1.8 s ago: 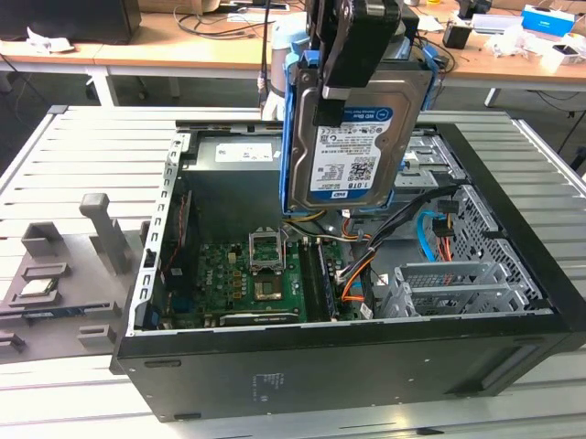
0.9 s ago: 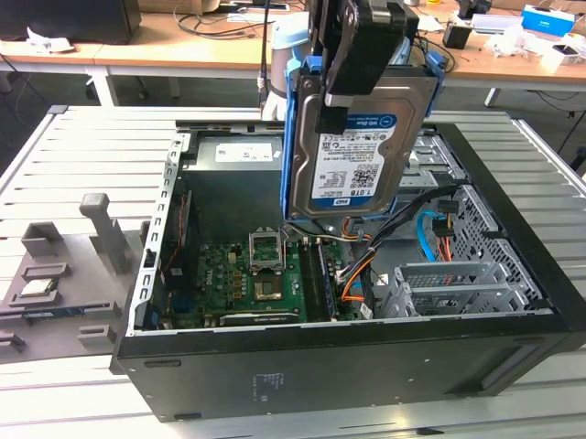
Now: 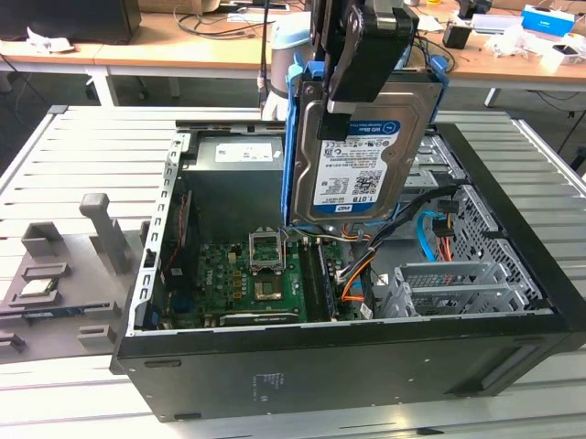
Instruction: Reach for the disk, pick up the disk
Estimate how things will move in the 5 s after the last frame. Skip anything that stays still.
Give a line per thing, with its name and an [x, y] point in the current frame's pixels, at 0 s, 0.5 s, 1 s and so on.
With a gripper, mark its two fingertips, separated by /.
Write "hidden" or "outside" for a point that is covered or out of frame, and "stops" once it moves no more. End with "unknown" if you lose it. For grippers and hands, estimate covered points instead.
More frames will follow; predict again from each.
hard disk in blue caddy: [356, 151] [358, 155] [361, 161] [363, 166] [365, 172] [367, 176] [369, 180] [371, 184] [372, 188] [374, 192] [377, 199]
black two-finger gripper: [332, 138]/[330, 126] [334, 143]/[331, 130] [336, 147]/[333, 135] [338, 153]/[334, 140] [339, 158]/[335, 145] [341, 163]/[337, 150] [342, 167]/[339, 154] [344, 171]/[340, 157] [345, 176]/[342, 162] [347, 180]/[343, 166] [349, 188]/[345, 173]

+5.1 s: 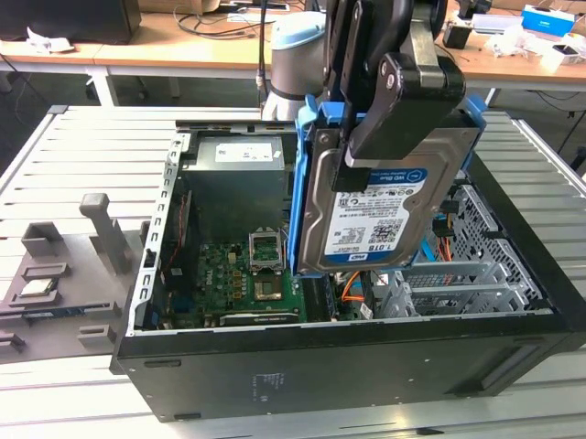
hard disk in blue caddy: [378, 200] [380, 205] [383, 209] [385, 214] [396, 217] [420, 217] [452, 215] [466, 214] [480, 214] [487, 214] [496, 214]
black two-finger gripper: [350, 189]/[345, 175] [352, 194]/[347, 180] [353, 200]/[348, 185] [354, 205]/[350, 189] [367, 209]/[362, 193] [396, 209]/[389, 193] [436, 207]/[427, 191] [452, 206]/[442, 191] [468, 206]/[457, 190] [476, 206]/[465, 190] [486, 206]/[475, 190]

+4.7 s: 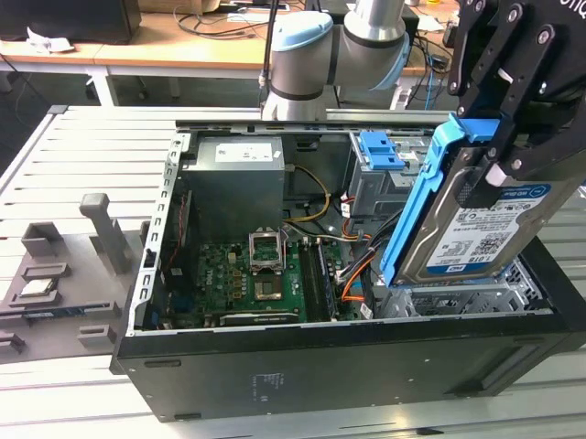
hard disk in blue caddy: [489, 214] [501, 213] [511, 213] [517, 213] [523, 213] [530, 213] [536, 213] [544, 215] [548, 216] [542, 216] [537, 215]
black two-finger gripper: [478, 206]/[467, 190] [492, 206]/[480, 190] [503, 206]/[490, 190] [510, 206]/[497, 190] [518, 206]/[505, 190] [524, 206]/[511, 190] [531, 206]/[517, 191] [539, 208]/[525, 192] [544, 210]/[530, 194] [537, 210]/[524, 195] [531, 211]/[518, 195]

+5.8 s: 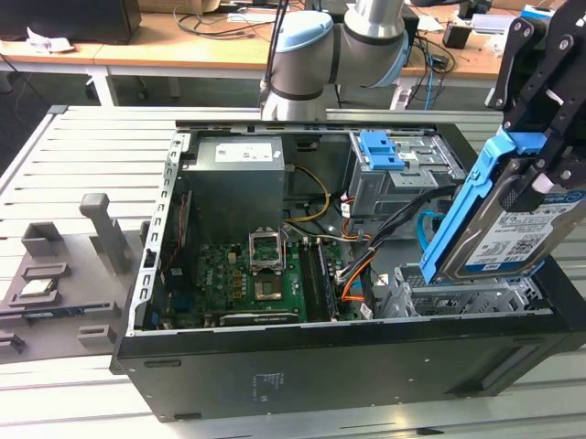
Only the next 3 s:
hard disk in blue caddy: [527, 215] [526, 214] [524, 213] [521, 213] [518, 216] [514, 219] [511, 221]
black two-finger gripper: [521, 211]/[508, 197] [519, 210]/[506, 195] [517, 208]/[504, 193] [514, 208]/[501, 193] [510, 211]/[498, 196] [506, 214]/[494, 199] [503, 217]/[491, 202]

